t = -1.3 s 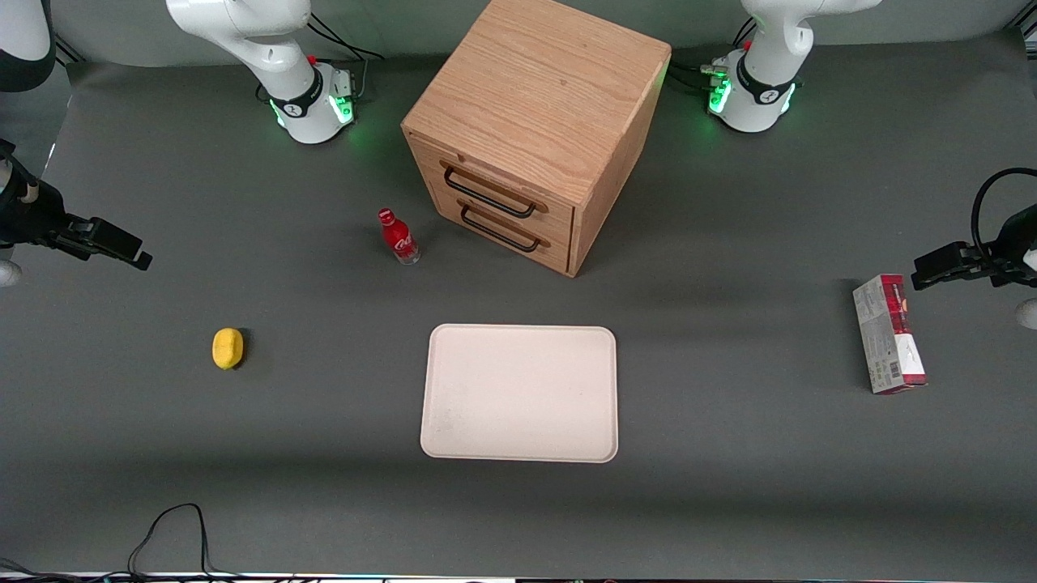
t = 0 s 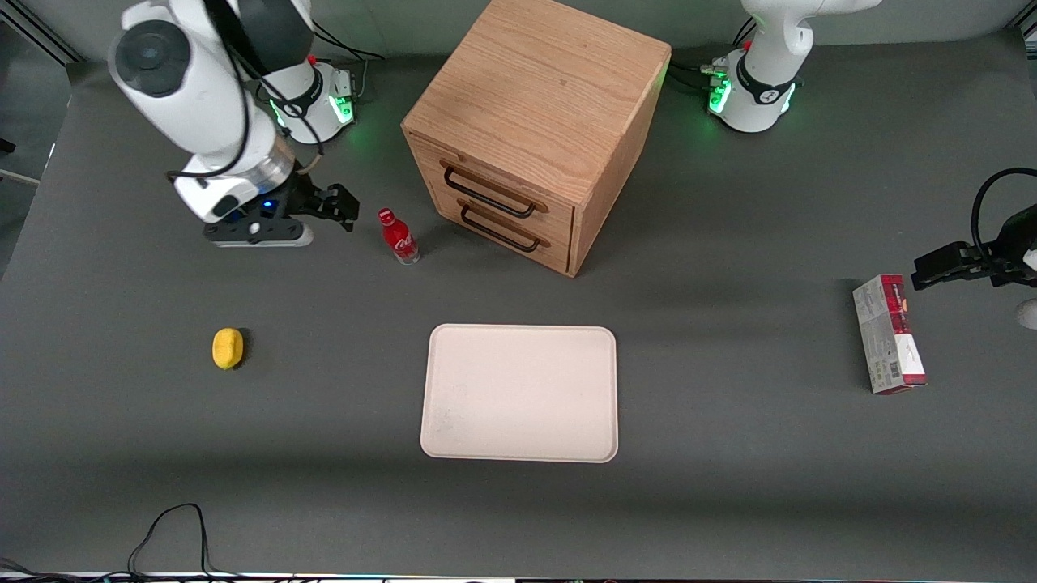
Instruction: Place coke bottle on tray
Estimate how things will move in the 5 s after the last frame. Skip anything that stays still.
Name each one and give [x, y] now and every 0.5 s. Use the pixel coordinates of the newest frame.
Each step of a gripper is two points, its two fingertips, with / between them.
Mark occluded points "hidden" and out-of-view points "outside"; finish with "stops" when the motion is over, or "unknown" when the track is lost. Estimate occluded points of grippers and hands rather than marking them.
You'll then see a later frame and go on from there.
red coke bottle: [399, 236] [399, 236] [399, 236] [399, 237] [395, 245] [383, 253] [344, 273] [350, 328] [413, 403] [438, 424] [442, 426]
gripper: [295, 227]/[349, 226] [348, 222]/[396, 218] [360, 226]/[403, 222] [373, 230]/[403, 228] [383, 230]/[399, 229] [365, 240]/[382, 240] [306, 259]/[328, 260] [317, 321]/[340, 321] [388, 401]/[408, 400] [415, 421]/[433, 420] [417, 426]/[449, 423]

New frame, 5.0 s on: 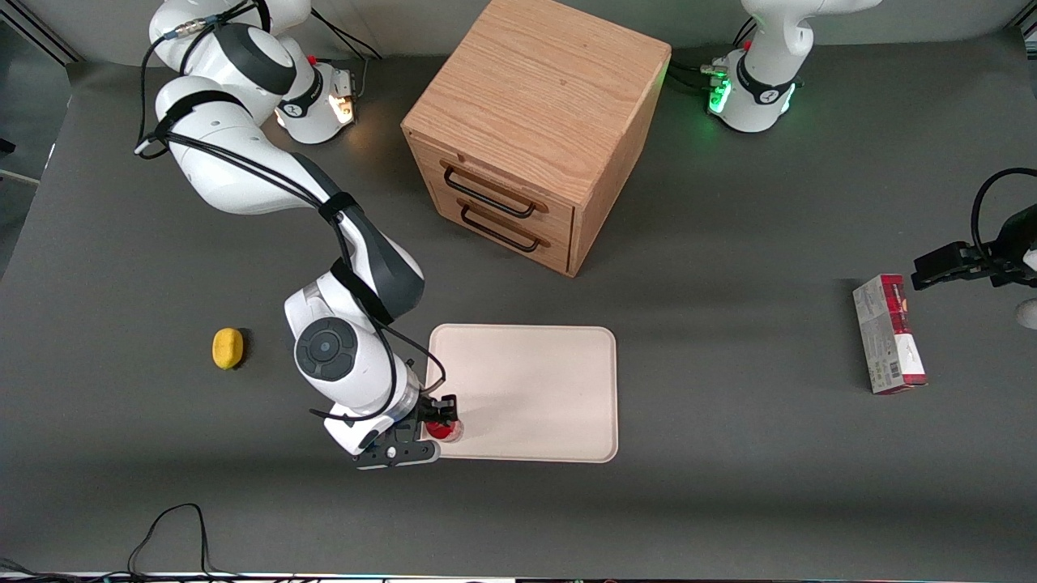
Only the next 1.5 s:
gripper: [418, 426]/[447, 423] [400, 429]/[451, 423] [310, 394]/[365, 389] [174, 293]/[232, 296]

